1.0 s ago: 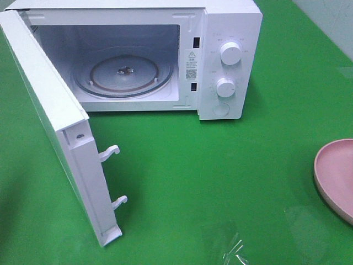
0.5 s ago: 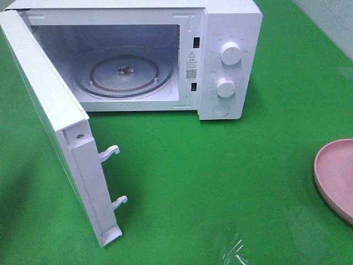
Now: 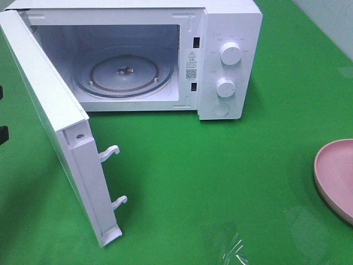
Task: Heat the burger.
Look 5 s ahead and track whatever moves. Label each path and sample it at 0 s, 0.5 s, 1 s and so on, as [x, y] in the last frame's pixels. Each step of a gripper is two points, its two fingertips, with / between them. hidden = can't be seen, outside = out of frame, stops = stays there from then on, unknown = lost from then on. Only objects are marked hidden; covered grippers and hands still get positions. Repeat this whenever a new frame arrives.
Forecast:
white microwave door: [60, 123] [86, 106] [112, 74] [111, 72] [110, 69] stops
black gripper: [2, 92]/[7, 134] [42, 87]/[42, 127] [85, 71]/[86, 108] [124, 59]/[130, 93] [161, 60]/[166, 94] [165, 60]/[173, 92] [167, 119]/[157, 134] [114, 155]/[112, 177] [74, 144]/[75, 175] outside outside

